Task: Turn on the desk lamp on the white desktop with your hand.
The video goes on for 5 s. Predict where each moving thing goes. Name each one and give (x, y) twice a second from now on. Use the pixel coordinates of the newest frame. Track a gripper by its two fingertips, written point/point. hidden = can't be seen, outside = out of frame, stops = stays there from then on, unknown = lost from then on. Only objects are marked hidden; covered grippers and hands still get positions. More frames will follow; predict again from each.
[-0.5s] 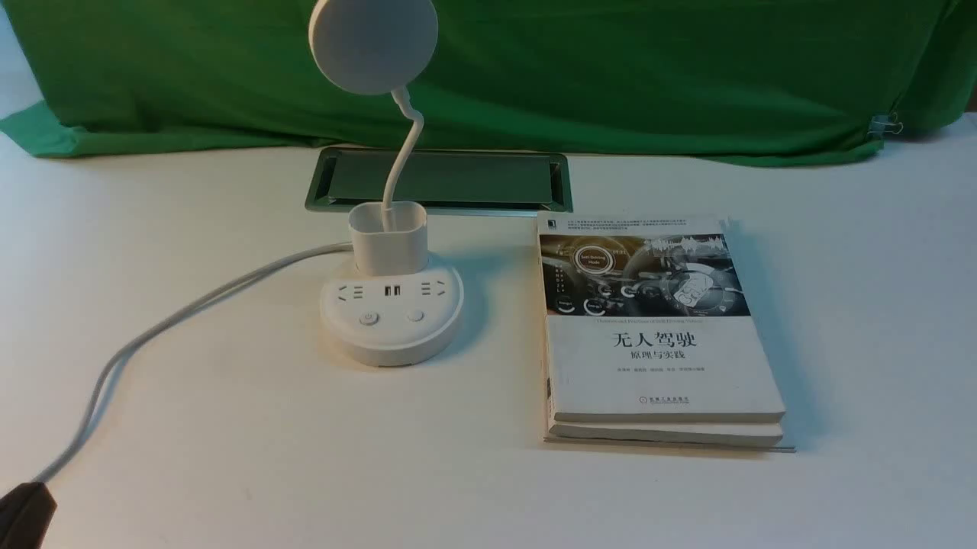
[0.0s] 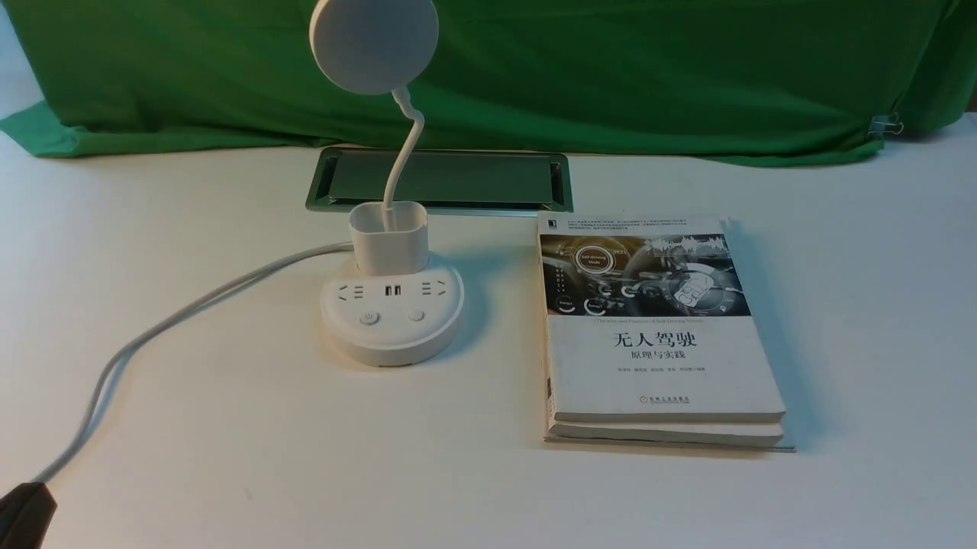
robot's left gripper: (39, 483)/(39, 483) (30, 479)/(31, 479) outside outside (61, 291)/(61, 291) (386, 349)/(386, 349) (422, 285)/(422, 285) (422, 286)/(423, 286) (427, 293)/(427, 293) (429, 302)/(429, 302) (435, 313)/(435, 313)

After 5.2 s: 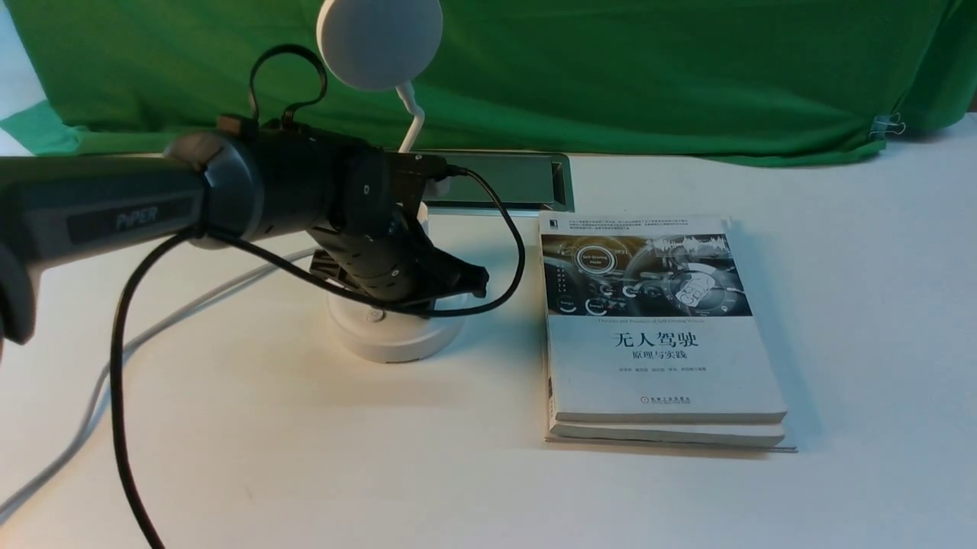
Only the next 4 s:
robot's left gripper: (435, 307)/(436, 307) (401, 359)/(401, 359) (253, 233)/(254, 234) (173, 377)/(174, 377) outside (53, 491)/(53, 491) stops

